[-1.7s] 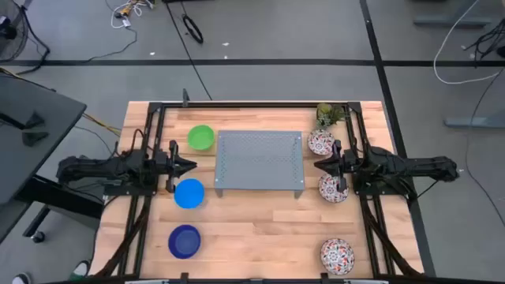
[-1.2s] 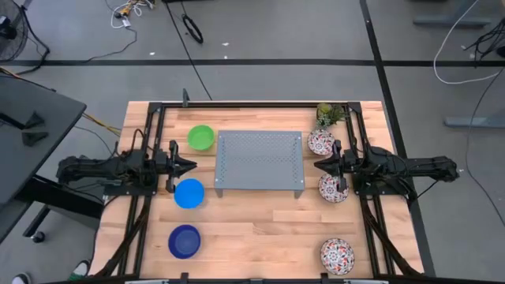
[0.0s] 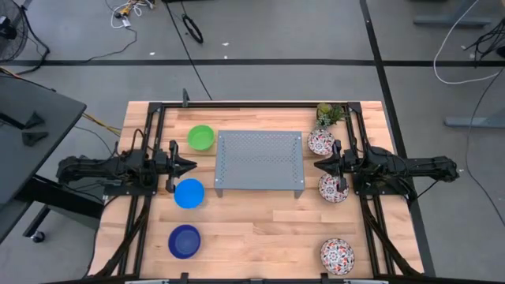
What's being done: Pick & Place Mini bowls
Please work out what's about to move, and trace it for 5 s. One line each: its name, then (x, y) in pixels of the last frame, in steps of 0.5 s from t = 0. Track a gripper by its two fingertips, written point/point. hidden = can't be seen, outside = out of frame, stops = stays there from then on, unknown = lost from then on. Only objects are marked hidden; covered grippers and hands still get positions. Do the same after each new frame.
robot's right gripper: (314, 166)/(314, 164) (314, 166)/(314, 164) (314, 166)/(314, 164) (314, 166)/(314, 164) (314, 166)/(314, 164) (314, 166)/(314, 164) (315, 165)/(314, 164) (326, 156)/(325, 154) (365, 137)/(365, 137) (400, 119)/(400, 119) (425, 100)/(425, 100)

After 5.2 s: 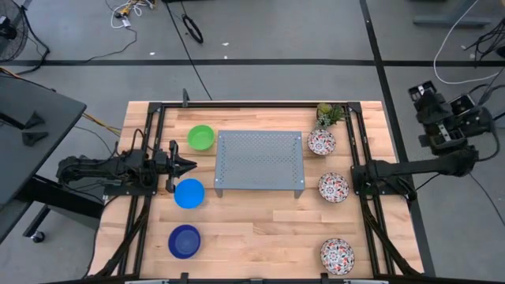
robot's right gripper: (427, 93)/(427, 93) (418, 86)/(418, 86) (395, 98)/(395, 98) (379, 101)/(379, 101) (362, 118)/(362, 118) (354, 135)/(354, 135) (343, 139)/(343, 139) (331, 142)/(331, 142) (337, 151)/(337, 151) (341, 171)/(341, 171) (348, 183)/(348, 183)

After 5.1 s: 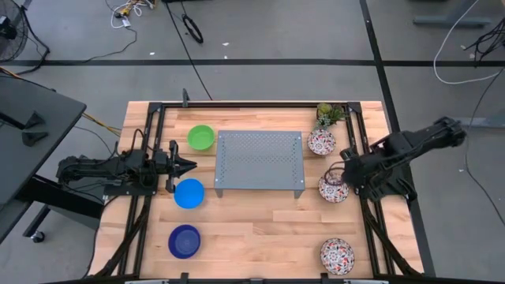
robot's right gripper: (348, 185)/(348, 185) (349, 195)/(349, 195) (347, 204)/(347, 204) (343, 205)/(343, 205) (340, 208)/(339, 208) (340, 210)/(338, 206) (336, 210)/(334, 197) (332, 210)/(331, 198) (329, 205)/(330, 193) (329, 203)/(330, 193) (329, 199)/(330, 197)

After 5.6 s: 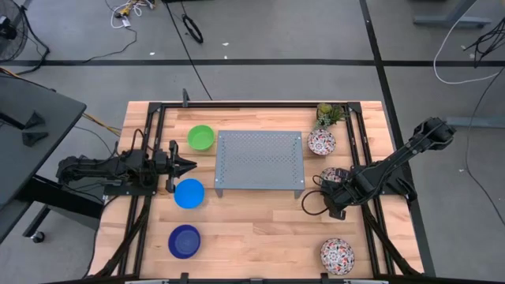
floral patterned mini bowl: (334, 181) (332, 184) (333, 180) (334, 169) (330, 157) (313, 150) (293, 153) (284, 155) stops
robot's right gripper: (329, 198)/(329, 198) (328, 199)/(328, 199) (329, 197)/(329, 197) (333, 186)/(333, 186) (332, 173)/(332, 173) (318, 165)/(318, 165) (301, 168)/(301, 168) (293, 168)/(293, 168) (290, 169)/(290, 169) (291, 170)/(291, 170) (293, 173)/(291, 169)

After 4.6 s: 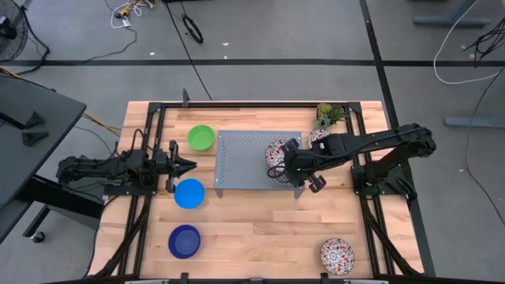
robot's right gripper: (291, 170)/(291, 170) (293, 173)/(290, 169) (293, 174)/(289, 168) (294, 173)/(289, 164) (302, 167)/(298, 158) (316, 165)/(313, 155) (323, 163)/(322, 154) (322, 153)/(323, 145) (325, 144)/(329, 137) (327, 143)/(327, 135) (325, 150)/(324, 142)

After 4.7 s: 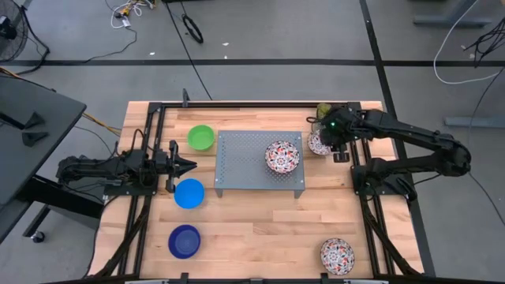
floral patterned mini bowl: (321, 142) (321, 142) (321, 142) (321, 142) (321, 143) (320, 143) (320, 142) (320, 140) (321, 137) (324, 130) (330, 121)
robot's right gripper: (326, 145)/(325, 137) (325, 153)/(324, 145) (324, 157)/(323, 149) (323, 158)/(321, 150) (322, 159)/(320, 151) (322, 158)/(321, 153) (321, 155)/(321, 154) (321, 155)/(321, 155) (321, 152)/(321, 152) (321, 144)/(321, 144) (325, 133)/(325, 133)

